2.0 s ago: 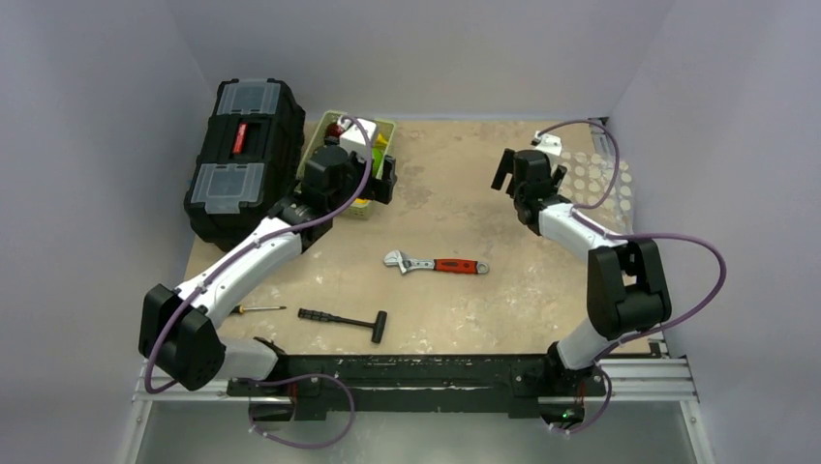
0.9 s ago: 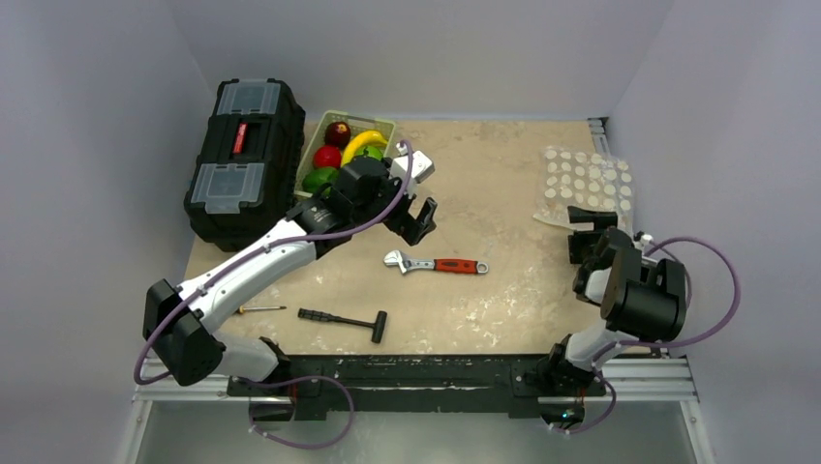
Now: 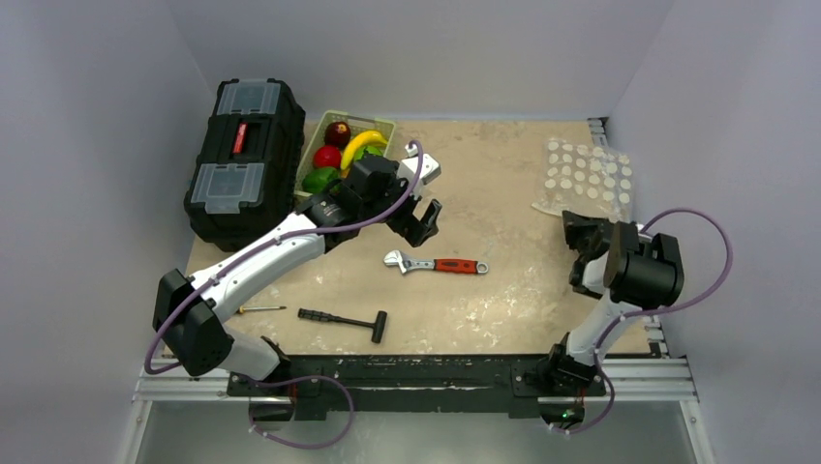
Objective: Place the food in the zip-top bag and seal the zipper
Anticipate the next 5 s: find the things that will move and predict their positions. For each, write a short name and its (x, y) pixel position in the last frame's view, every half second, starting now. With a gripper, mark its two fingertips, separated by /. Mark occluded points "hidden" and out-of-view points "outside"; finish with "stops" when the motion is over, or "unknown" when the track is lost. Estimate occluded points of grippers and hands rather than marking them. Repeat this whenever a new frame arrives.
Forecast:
clear dotted zip-top bag: (588, 182) (588, 182) (588, 182) (583, 172) (579, 162) (544, 170) (504, 182) (467, 192) (444, 203) (454, 213) (464, 220)
robot's left gripper: (411, 203)/(437, 230) (405, 197)/(432, 225) (403, 195)/(430, 223) (401, 192)/(429, 221) (402, 193)/(429, 221) (401, 194)/(428, 222) (406, 191)/(433, 220) (425, 205)/(448, 242) (415, 210)/(437, 239) (435, 231)/(435, 232) (442, 235)/(443, 236)
robot's right gripper: (564, 210)/(565, 211) (507, 186)/(508, 187) (544, 195)/(553, 217) (561, 195)/(559, 220) (563, 190)/(563, 191) (560, 174)/(560, 175) (501, 181)/(502, 182) (442, 205)/(444, 206) (440, 222)/(441, 223) (444, 201)/(469, 213) (496, 192)/(512, 202)

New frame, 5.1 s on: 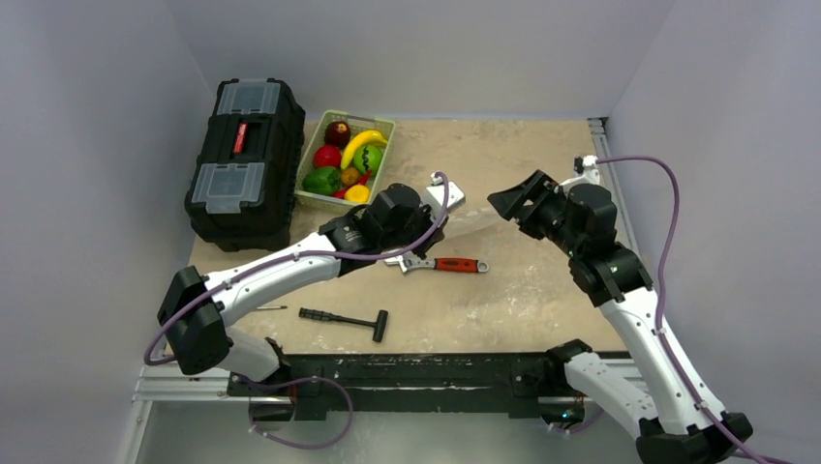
clear dotted zip-top bag: (467, 222) (459, 219) (459, 220) (461, 200) (487, 203) (475, 217) (468, 222) (470, 232) (474, 237) (480, 229) (488, 230)
robot's left gripper: (442, 235)/(443, 235) (439, 230)/(439, 231) (440, 233)/(441, 234) (433, 224)/(453, 245) (421, 204)/(447, 221) (442, 203)/(470, 215) (433, 197)/(455, 204) (435, 207)/(459, 217) (436, 209)/(464, 221) (456, 213)/(458, 213) (456, 211)/(457, 211)
robot's right gripper: (491, 197)/(510, 209) (484, 213)/(500, 227) (474, 211)/(487, 225) (467, 210)/(468, 210) (507, 182)/(509, 182) (474, 206)/(476, 206) (465, 211)/(467, 211) (466, 216)/(468, 216) (468, 213)/(470, 213) (474, 216)/(476, 216) (513, 205)/(519, 204)

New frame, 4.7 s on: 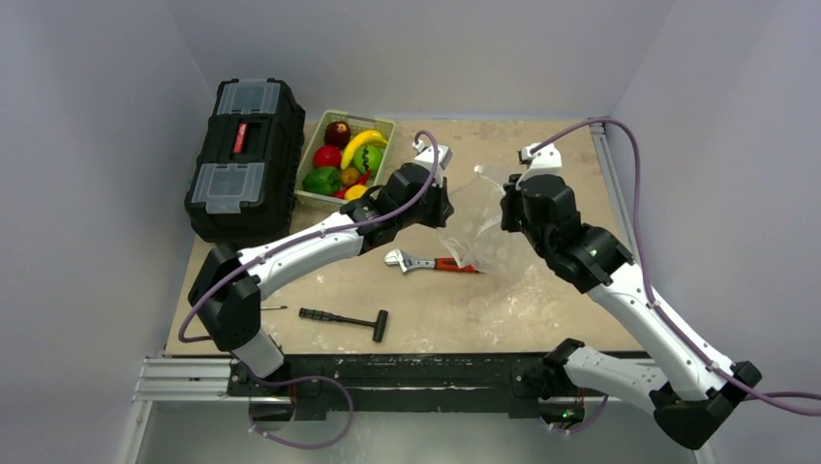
clear dotted zip-top bag: (482, 224) (491, 234) (493, 239) (494, 240) (495, 242) (497, 244) (496, 243) (490, 237) (497, 235) stops
robot's left gripper: (452, 209)/(453, 210) (461, 218)/(462, 218) (466, 225)/(467, 225) (468, 226)/(469, 226) (473, 229)/(474, 229) (472, 231)/(473, 231) (467, 230)/(468, 230) (445, 228)/(446, 228) (433, 220)/(466, 226) (366, 177)/(405, 175) (334, 182)/(366, 168)
robot's right gripper: (504, 200)/(506, 200) (501, 217)/(521, 215) (472, 223)/(516, 224) (473, 211)/(512, 217) (475, 222)/(493, 223) (471, 225)/(485, 226) (491, 224)/(493, 224) (510, 215)/(513, 215) (505, 221)/(507, 221) stops

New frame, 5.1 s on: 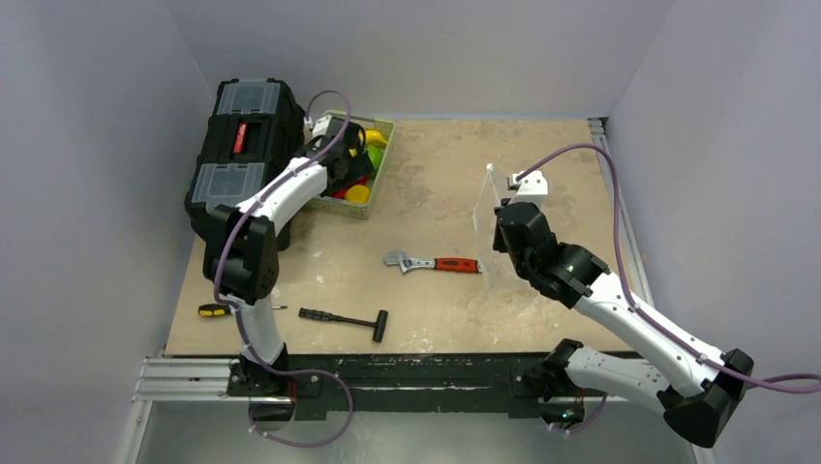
pale green basket: (346, 163) (348, 186) (357, 200) (365, 209) stops
green bell pepper: hidden (321, 211) (330, 221) (340, 231) (340, 231) (340, 231) (340, 232) (348, 225) (396, 191) (460, 190) (465, 209)
yellow lemon: (358, 194) (356, 222) (366, 238) (377, 247) stops
yellow banana: (362, 144) (367, 167) (376, 181) (385, 190) stops
small striped watermelon: (368, 159) (371, 183) (381, 197) (390, 206) (390, 206) (390, 206) (390, 206) (390, 206) (390, 206) (390, 206) hidden
red chili pepper: (350, 187) (347, 214) (356, 229) (366, 238) stops
robot's left gripper: (332, 188)/(364, 173) (337, 218)/(368, 202) (361, 243)/(393, 228) (351, 219)/(387, 209) (328, 206)/(364, 203) (329, 218)/(356, 217) (333, 223)/(351, 223) (338, 218)/(348, 218) (373, 189)/(382, 189) (446, 182)/(447, 183) (444, 211)/(445, 212)
robot's right gripper: (501, 221)/(503, 221) (496, 221)/(498, 220) (497, 221)/(499, 221) (496, 223)/(499, 223) (495, 224)/(498, 223) (494, 224)/(496, 224) (494, 224)/(496, 224) (494, 224)/(496, 224) (491, 225)/(493, 225) (481, 227)/(483, 226) (487, 221)/(489, 221)

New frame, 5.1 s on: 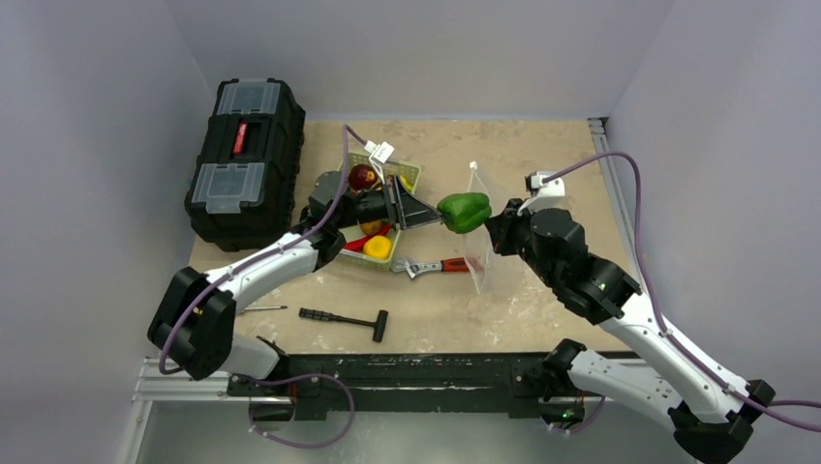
clear dotted zip-top bag: (489, 233) (492, 234) (498, 235) (504, 238) (501, 242) (499, 245) stops
green bell pepper: (464, 211) (474, 229) (489, 248) (500, 263) (501, 269) stops
small orange-brown fruit: (371, 224) hidden hidden hidden hidden (371, 224) (388, 205) (418, 201) (460, 219) (496, 238) (495, 266)
robot's left gripper: (442, 215)/(443, 215) (434, 231)/(435, 231) (421, 227)/(438, 229) (373, 231)/(407, 231) (353, 233)/(385, 230) (362, 224)/(383, 223) (358, 220)/(375, 220) (426, 211)/(441, 211) (486, 235)/(502, 236) (477, 228)/(507, 230) (459, 221)/(492, 225)
robot's right gripper: (487, 220)/(489, 220) (487, 220)/(489, 220) (496, 222)/(498, 221) (526, 226)/(528, 226) (527, 229)/(529, 230) (518, 232)/(520, 231) (515, 232)/(517, 232) stops

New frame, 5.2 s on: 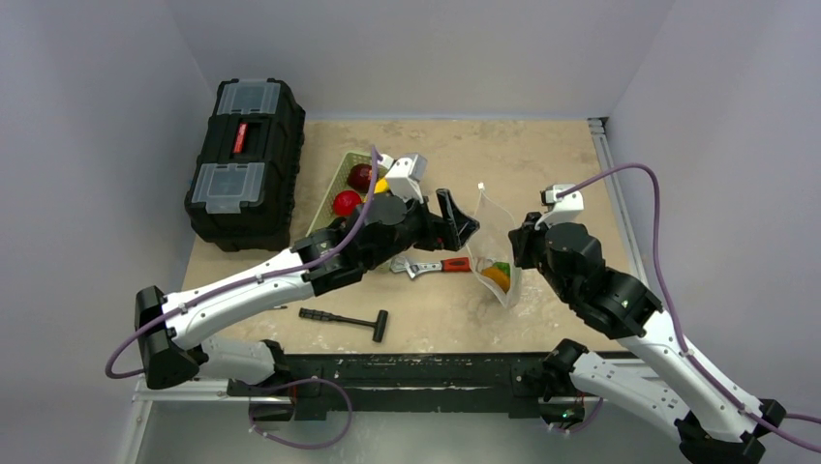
green bell pepper: (500, 273) (500, 273) (500, 273) (500, 273) (500, 273) (500, 273) (500, 273) (503, 276) (506, 279) (505, 268) (503, 255)
yellow lemon: hidden (377, 247) (377, 247) (376, 248) (380, 247) (415, 238) (449, 230) (465, 240) (480, 250) (491, 267) (495, 278)
robot's left gripper: (443, 219)/(477, 223) (370, 229)/(407, 226) (351, 242)/(385, 242) (360, 242)/(389, 244) (364, 244)/(387, 246) (357, 235)/(382, 236) (431, 216)/(449, 223) (485, 226)/(503, 237) (474, 218)/(498, 228) (461, 218)/(494, 230) (411, 213)/(447, 224)

